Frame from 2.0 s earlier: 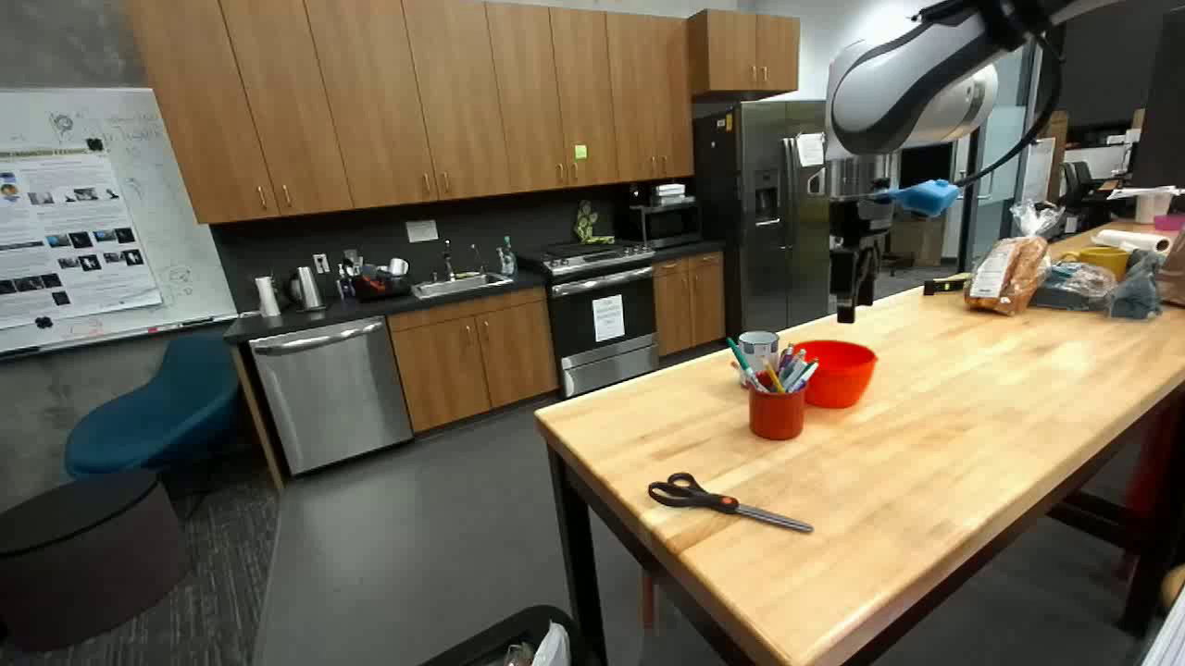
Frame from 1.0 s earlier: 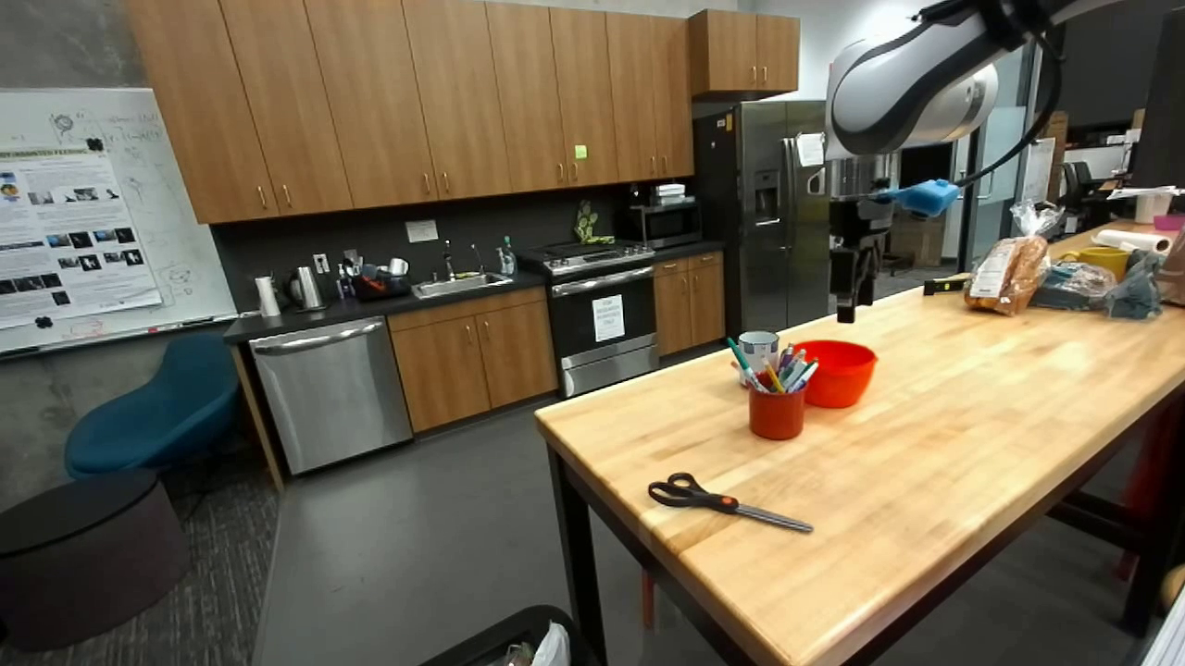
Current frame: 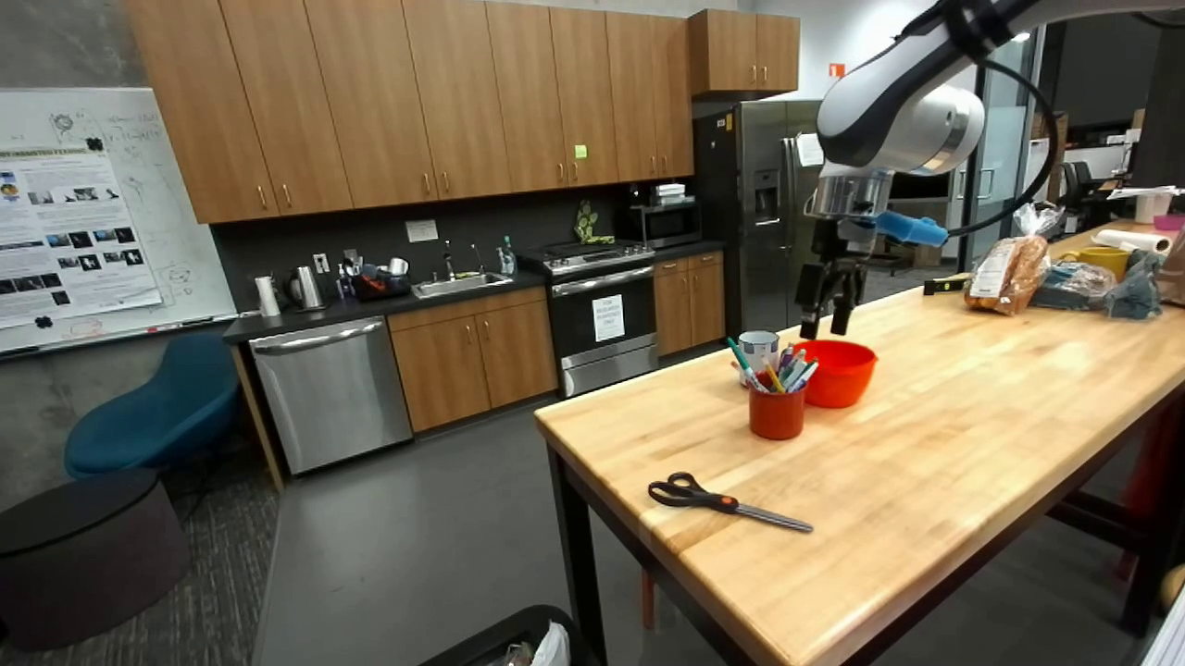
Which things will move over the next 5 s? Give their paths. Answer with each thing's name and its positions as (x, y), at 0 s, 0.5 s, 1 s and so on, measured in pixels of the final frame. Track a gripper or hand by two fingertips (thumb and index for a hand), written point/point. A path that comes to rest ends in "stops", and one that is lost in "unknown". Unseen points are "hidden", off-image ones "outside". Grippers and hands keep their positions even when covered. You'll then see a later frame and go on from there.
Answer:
gripper: (836, 336)/(809, 341) (845, 363)/(816, 366) (831, 364)/(802, 367) (825, 370)/(805, 373) (813, 367)/(810, 368) (818, 353)/(817, 353) (823, 328)/(817, 331) (829, 338)/(816, 347) (820, 352)/(808, 363) (808, 364)/(797, 378) (799, 372)/(792, 383)

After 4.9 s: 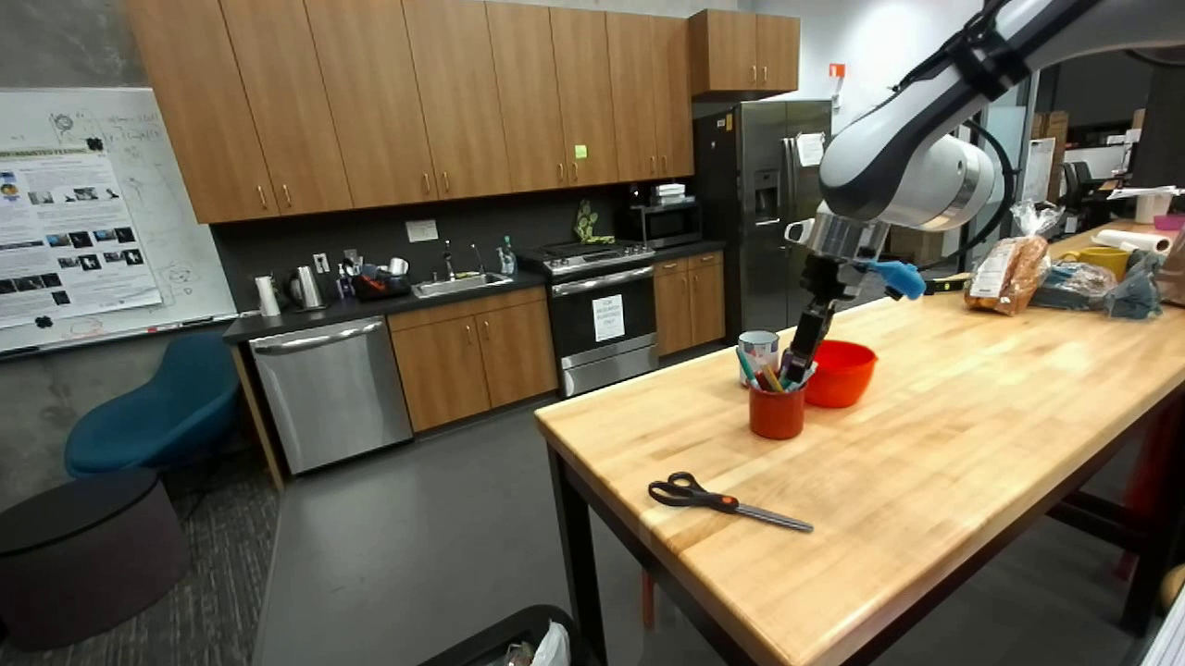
gripper: (801, 370)/(793, 382) (794, 376)/(792, 380) (787, 364)/(786, 366) (788, 341)/(787, 343) (790, 345)/(790, 345) (794, 349)/(793, 354) (799, 349)/(796, 365) (786, 341)/(782, 362) (774, 346)/(771, 368) (765, 357)/(763, 374) (758, 363)/(758, 365)

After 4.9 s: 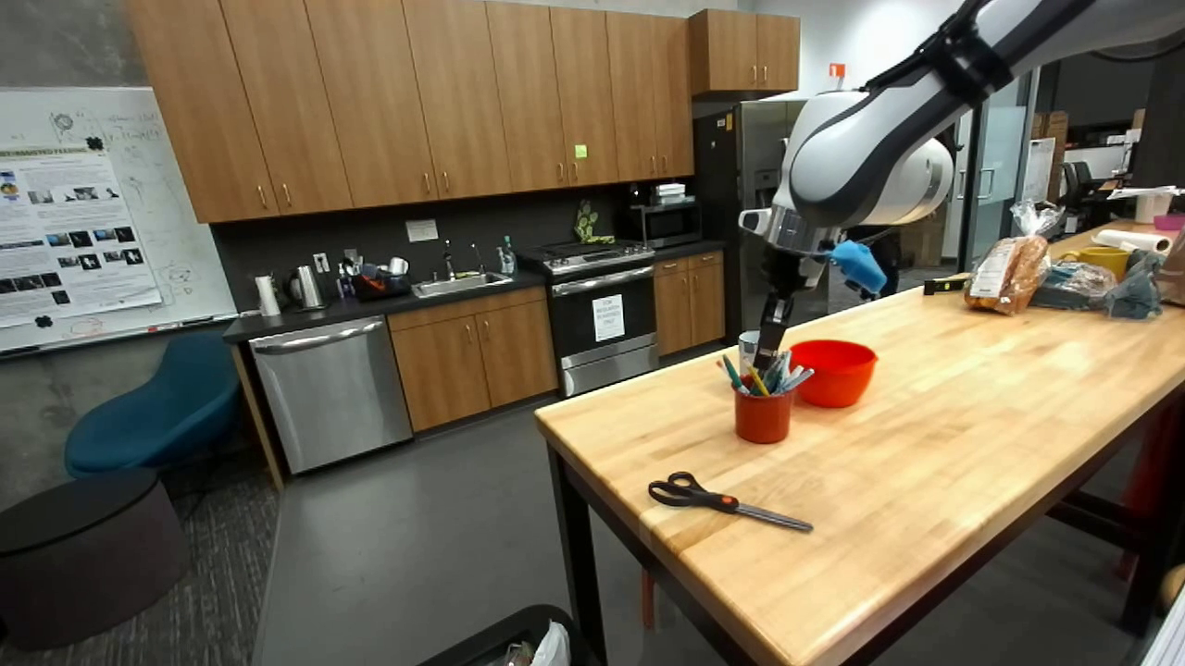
green pen: (765, 387) (761, 383) (772, 356) (783, 326) (800, 310) (821, 305) (833, 308) (833, 325) (835, 339) (853, 353) (865, 361)
hand on the left: outside outside outside (657, 287)/(654, 292) (577, 303)/(576, 309) (427, 335)/(429, 342) (337, 353)/(341, 361) outside outside outside outside
hand on the right: outside outside outside (707, 285)/(711, 292) (620, 317)/(624, 325) (455, 378)/(461, 387) (355, 414)/(363, 424) outside outside outside outside
gripper: (760, 364)/(759, 370) (760, 356)/(759, 359) (772, 327)/(772, 329) (793, 290)/(793, 292) (814, 261)/(814, 263) (838, 260)/(838, 262) (842, 282)/(840, 284) (841, 296)/(840, 298) (843, 319)/(841, 321) (846, 318)/(841, 325) (836, 304)/(828, 321)

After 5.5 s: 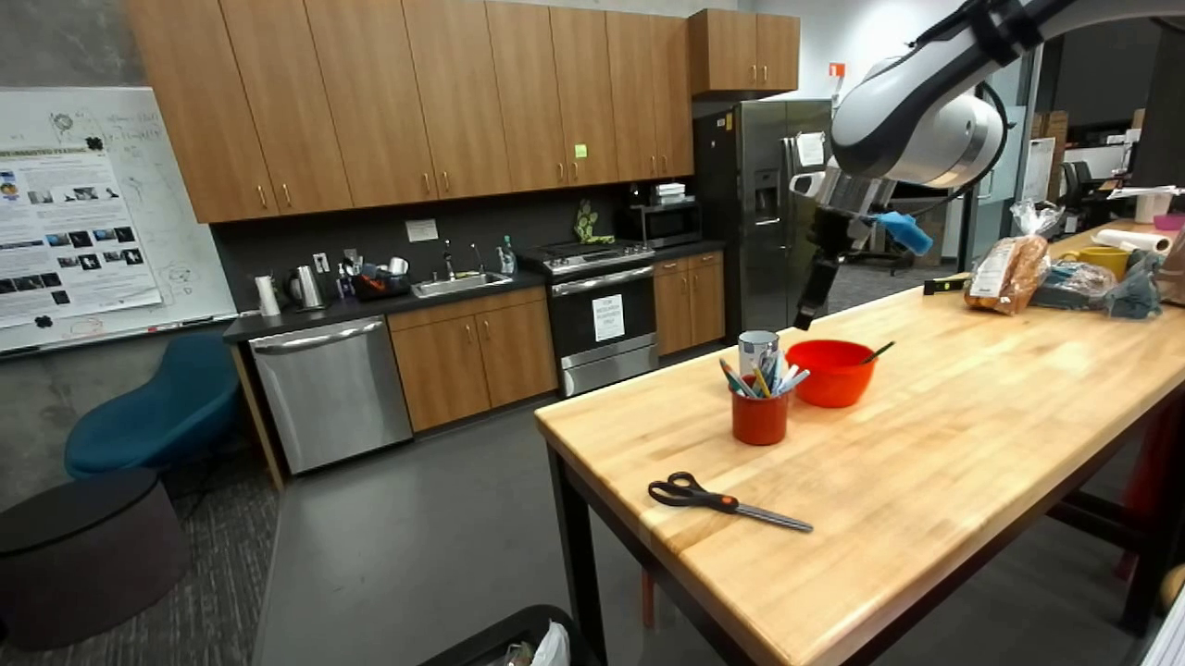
grey marker with dark blue cap: (781, 394) (781, 394) (781, 394) (781, 394) (781, 394) (781, 394) (777, 395) (774, 388) (785, 363) (806, 338) (825, 330)
gripper: (802, 312)/(800, 330) (803, 335)/(805, 349) (808, 345)/(810, 358) (817, 361)/(820, 375) (815, 373)/(820, 387) (808, 378)/(813, 392) (802, 384)/(804, 390) (800, 374)/(800, 376) (814, 341)/(814, 343) (838, 301)/(839, 303) (869, 257)/(868, 259)

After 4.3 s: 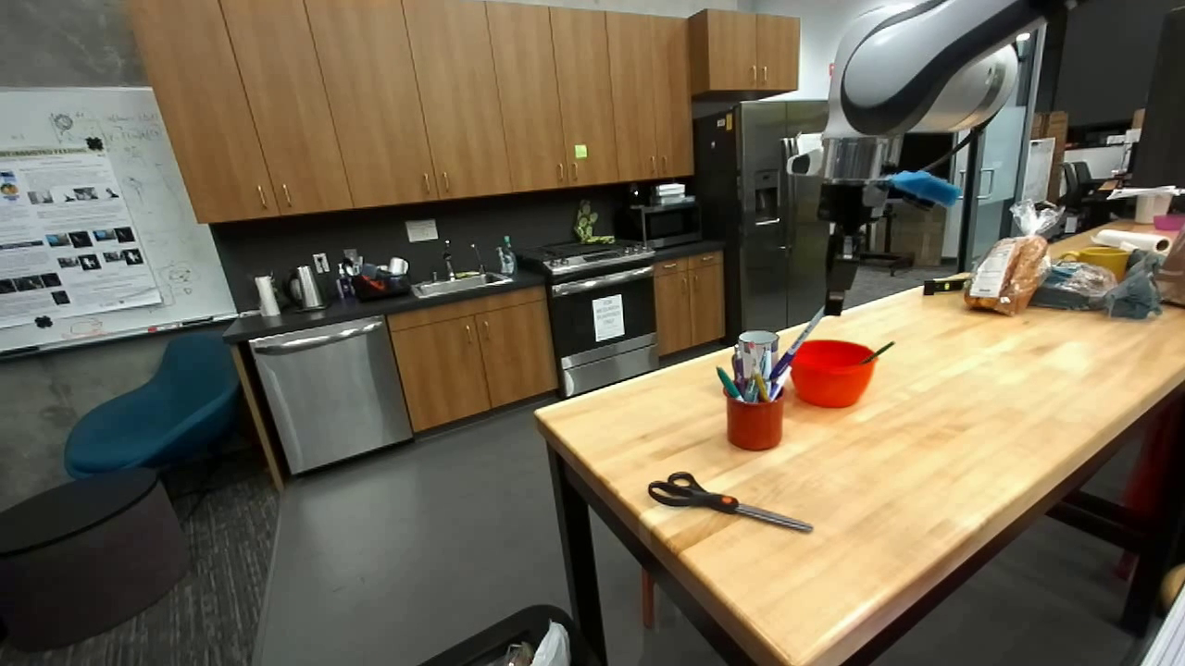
grey marker with dark blue cap: (800, 340) (819, 333) (838, 325) (856, 319) (860, 336) (852, 348) (830, 355) (807, 359) stops
gripper: (830, 316)/(831, 318) (856, 267)/(856, 269) (889, 259)/(888, 262) (885, 290)/(884, 293) (882, 316)/(881, 319) (884, 319)/(878, 327) (864, 297)/(852, 317) (825, 295)/(815, 319) (793, 309)/(788, 334) (772, 324)/(771, 351) (760, 339)/(760, 366)

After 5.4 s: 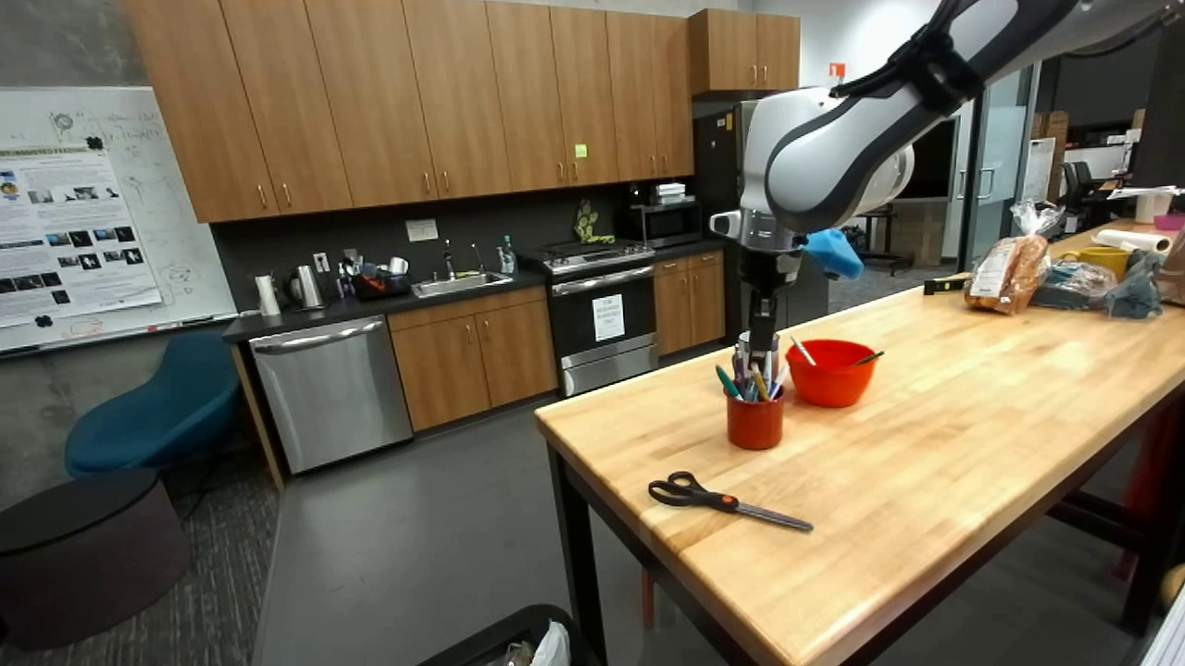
grey marker with red cap: (755, 390) (756, 387) (757, 366) (768, 323) (784, 296) (795, 311) (797, 333) (798, 347) (802, 357) stops
gripper: (754, 352)/(755, 370) (752, 358)/(752, 361) (752, 334)/(752, 337) (766, 288)/(765, 291) (784, 253)/(783, 255) (798, 277)/(797, 279) (797, 300)/(796, 302) (791, 320)/(790, 322) (794, 330)/(793, 333) (798, 320)/(791, 334) (781, 300)/(770, 323)

